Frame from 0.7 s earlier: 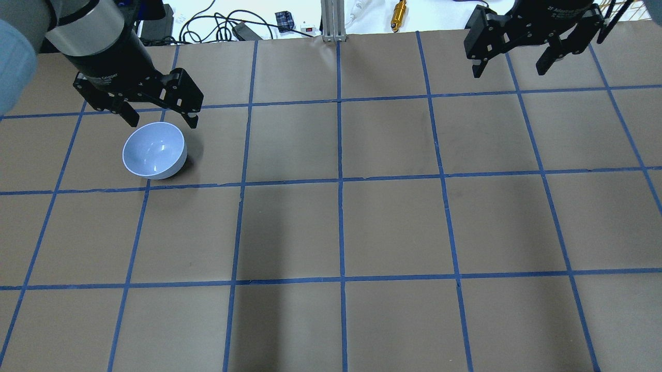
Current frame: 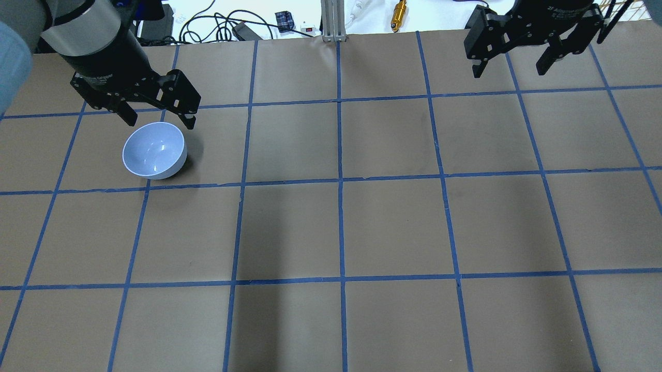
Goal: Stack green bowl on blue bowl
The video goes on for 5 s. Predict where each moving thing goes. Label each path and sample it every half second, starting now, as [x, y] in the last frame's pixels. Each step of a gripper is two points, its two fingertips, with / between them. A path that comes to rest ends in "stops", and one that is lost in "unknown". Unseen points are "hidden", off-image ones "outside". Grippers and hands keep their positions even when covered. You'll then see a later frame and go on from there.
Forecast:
robot's left gripper: [137, 122]/[191, 125] [92, 122]/[140, 133] outside/[9, 163] outside outside outside outside outside outside outside outside

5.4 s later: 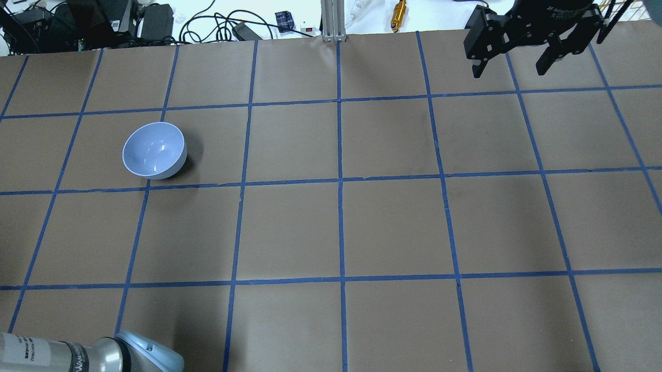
green bowl: hidden hidden [19, 83] [88, 87] [129, 110] [142, 131] [149, 143] [151, 149] stops
robot's left gripper: outside outside outside [83, 119]/[83, 121] [130, 145]/[129, 148] [141, 162]/[140, 164] [143, 168]/[143, 170] [139, 155]/[136, 178] [107, 127]/[106, 167] [95, 105]/[119, 138] [131, 97]/[180, 108]

